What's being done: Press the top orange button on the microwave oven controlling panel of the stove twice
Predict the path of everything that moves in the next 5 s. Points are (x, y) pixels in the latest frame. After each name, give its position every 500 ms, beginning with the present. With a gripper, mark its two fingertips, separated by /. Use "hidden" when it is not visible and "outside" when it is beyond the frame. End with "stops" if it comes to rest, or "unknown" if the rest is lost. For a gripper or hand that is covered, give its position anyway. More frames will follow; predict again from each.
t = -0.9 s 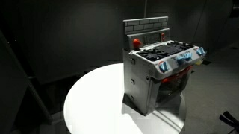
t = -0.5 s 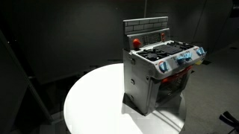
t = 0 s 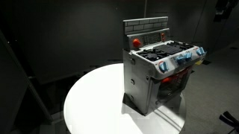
black robot gripper: (216, 21)/(225, 19) (185, 26)/(196, 24) (171, 29)/(182, 27) (164, 32)/(177, 30) (163, 34)/(177, 32) (163, 34)/(177, 32) (163, 34)/(177, 32) (164, 34)/(178, 32) stops

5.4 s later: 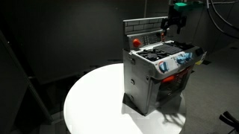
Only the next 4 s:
black robot gripper: (165, 36)/(178, 34) (163, 36)/(177, 34) (166, 35)/(179, 33) (178, 31)/(190, 30) (184, 30)/(196, 28) (190, 29)/(202, 27) (194, 28)/(206, 26) stops

